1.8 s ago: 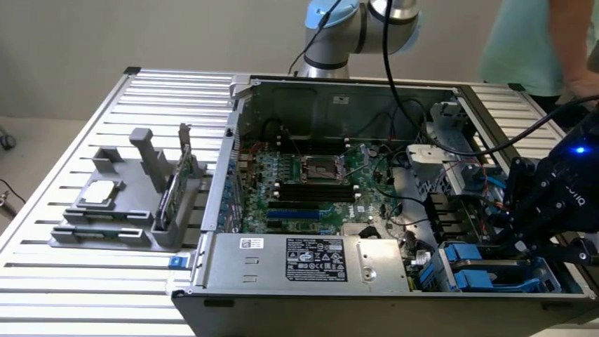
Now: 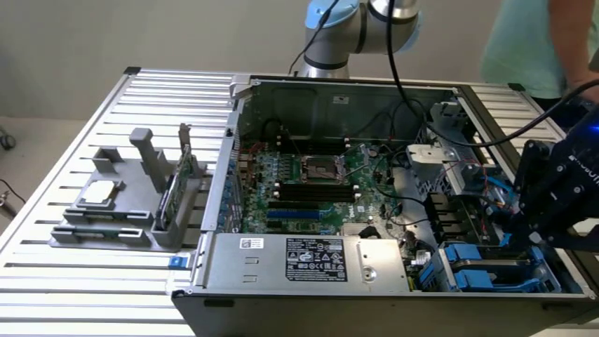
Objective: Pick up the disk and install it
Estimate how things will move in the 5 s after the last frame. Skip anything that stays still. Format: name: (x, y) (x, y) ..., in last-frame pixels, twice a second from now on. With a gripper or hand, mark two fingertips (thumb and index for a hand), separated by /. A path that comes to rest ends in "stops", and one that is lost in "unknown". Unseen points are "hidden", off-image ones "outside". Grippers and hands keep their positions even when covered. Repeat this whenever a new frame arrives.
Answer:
human hand: (594, 93)/(591, 105) (594, 90)/(589, 102) (593, 88)/(588, 100) (592, 85)/(587, 98) (592, 82)/(586, 95) stops
gripper: (513, 248)/(507, 236) (524, 239)/(517, 227) (526, 234)/(519, 222) (518, 229)/(511, 217) (511, 228)/(504, 216) (507, 230)/(501, 218) (504, 232)/(498, 220) (502, 229)/(497, 217) stops

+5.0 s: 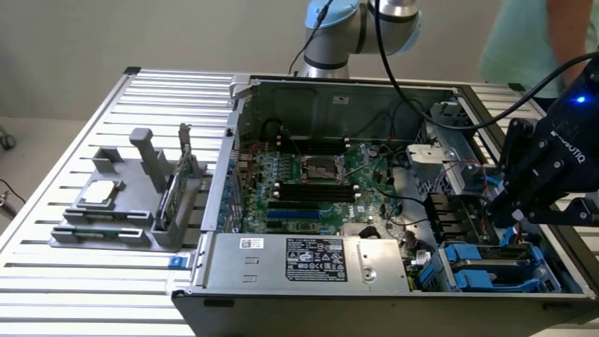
gripper: (499, 227)/(493, 216) (497, 226)/(493, 218) (496, 225)/(493, 220) (495, 230)/(493, 225) (494, 235)/(492, 230) (494, 240)/(491, 235) (494, 243)/(492, 238) (494, 245)/(492, 240) stops

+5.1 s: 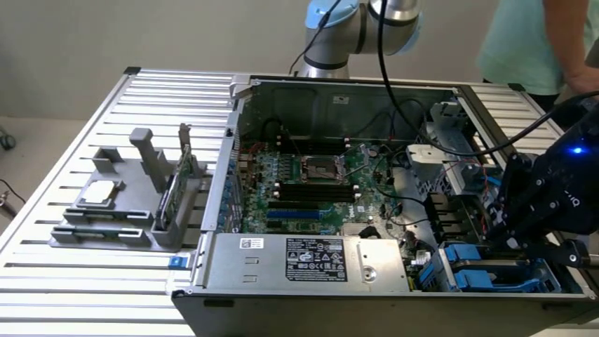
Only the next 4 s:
gripper: (493, 248)/(491, 243) (493, 249)/(491, 244) (494, 250)/(491, 245) (493, 251)/(491, 246) (493, 252)/(491, 247) (497, 254)/(492, 241) (497, 250)/(492, 238) (486, 248)/(481, 236) (485, 248)/(481, 235)

